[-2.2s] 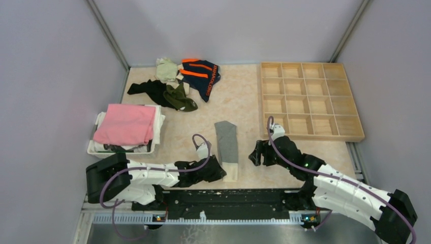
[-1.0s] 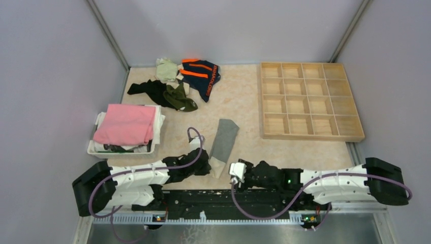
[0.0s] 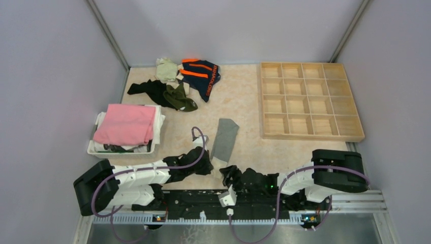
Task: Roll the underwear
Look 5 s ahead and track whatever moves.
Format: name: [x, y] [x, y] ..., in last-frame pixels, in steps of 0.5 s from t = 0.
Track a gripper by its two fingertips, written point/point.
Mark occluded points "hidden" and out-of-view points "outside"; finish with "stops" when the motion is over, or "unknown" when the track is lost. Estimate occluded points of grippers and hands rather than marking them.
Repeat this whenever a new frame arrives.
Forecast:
robot's left gripper: [212, 167]/[212, 167] [213, 167]/[213, 167] [213, 167]/[213, 167] [213, 167]/[213, 167] [213, 167]/[213, 167] [212, 167]/[212, 167] [201, 163]/[205, 163] [219, 164]/[219, 164] [220, 169]/[220, 169] stops
robot's right gripper: [224, 180]/[219, 170] [220, 178]/[216, 170] [221, 177]/[217, 169] [223, 176]/[219, 168] [220, 173]/[216, 166] [220, 172]/[220, 172] [222, 174]/[222, 174] [224, 176]/[224, 176] [226, 179]/[226, 178] [228, 176]/[228, 176] [229, 172]/[229, 172]

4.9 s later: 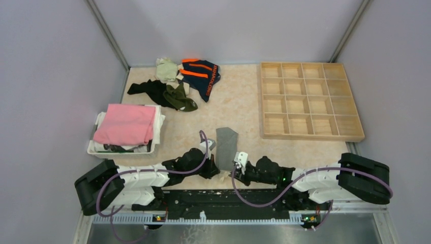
robot's right gripper: [229, 173]/[229, 173] [230, 169]/[230, 169] [231, 167]/[231, 167] [230, 166]/[230, 166] [231, 166]/[231, 166] [230, 166]/[231, 166] [230, 167]/[231, 166] [233, 163]/[235, 160] [233, 161]/[233, 161] [229, 167]/[229, 167] [238, 163]/[238, 163]

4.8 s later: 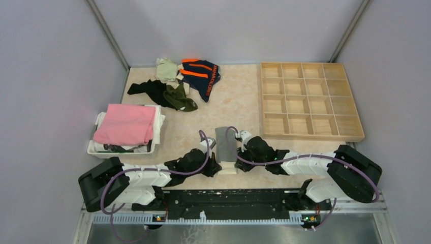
gray underwear with cream waistband: [226, 151] [226, 150] [227, 149] [228, 148] [228, 148] [228, 151] [227, 157] [225, 164] [224, 166] stops
robot's left gripper: [221, 167]/[221, 167] [219, 166]/[219, 166] [222, 165]/[222, 165] [222, 166]/[222, 166] [223, 166]/[223, 166] [221, 166]/[221, 166] [216, 155]/[216, 155] [218, 171]/[218, 171] [216, 167]/[216, 167] stops
robot's right gripper: [235, 165]/[235, 164] [236, 155]/[238, 153] [231, 170]/[231, 161] [235, 174]/[233, 166] [232, 171]/[229, 163] [232, 167]/[232, 166] [230, 176]/[230, 176] [226, 186]/[226, 185] [225, 187]/[225, 187] [223, 185]/[223, 184] [224, 182]/[225, 182]

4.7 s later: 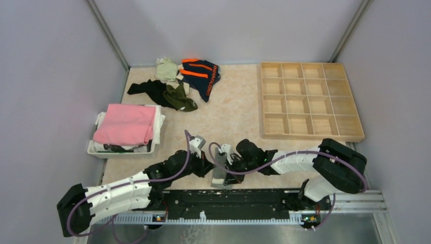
gray underwear with cream waistband: [223, 168] [223, 168] [222, 167] [222, 166] [223, 164] [224, 162] [226, 160] [228, 159] [227, 159] [225, 157] [223, 161]
robot's left gripper: [215, 165]/[215, 165] [218, 170]/[218, 170] [219, 174]/[219, 174] [218, 177]/[218, 177] [219, 176]/[219, 176] [220, 171]/[220, 171] [222, 169]/[222, 169] [222, 168]/[222, 168] [222, 168]/[222, 168] [223, 167]/[223, 167] [218, 164]/[218, 164]
robot's right gripper: [224, 183]/[224, 182] [225, 181]/[225, 180] [224, 179]/[224, 178] [224, 179]/[225, 178] [228, 172]/[229, 171] [229, 170]/[230, 169] [233, 159]/[238, 152] [229, 179]/[231, 167] [228, 178]/[228, 168] [230, 172]/[230, 172] [229, 176]/[229, 176]

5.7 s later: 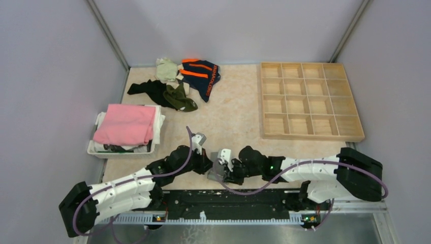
robot's right gripper: [223, 179]/[223, 179] [219, 180]/[219, 179] [220, 175]/[220, 175] [221, 173]/[221, 172] [223, 171]/[223, 171] [223, 171]/[223, 171] [225, 167]/[227, 165] [225, 162]/[226, 161] [227, 169]/[228, 168] [229, 166]/[231, 161] [226, 179]/[228, 166]

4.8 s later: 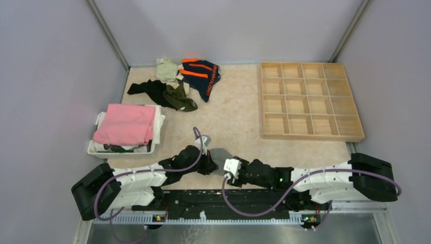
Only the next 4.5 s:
gray underwear with cream waistband: [221, 162] [221, 162] [221, 163] [220, 164] [220, 168] [218, 173] [218, 172] [219, 169] [222, 167] [224, 165]
robot's left gripper: [217, 166]/[217, 166] [217, 166]/[217, 166] [217, 166]/[217, 166] [218, 166]/[218, 166] [217, 168]/[217, 168] [214, 163]/[214, 163] [210, 160]/[210, 160] [211, 162]/[211, 162] [213, 164]/[213, 164] [218, 163]/[218, 163]
robot's right gripper: [226, 175]/[229, 163] [224, 177]/[225, 165] [224, 171]/[224, 170] [224, 173]/[224, 173] [224, 176]/[224, 176] [222, 181]/[222, 180] [222, 179]/[222, 179] [221, 173]/[221, 173] [224, 169]/[224, 169] [225, 167]/[226, 167]

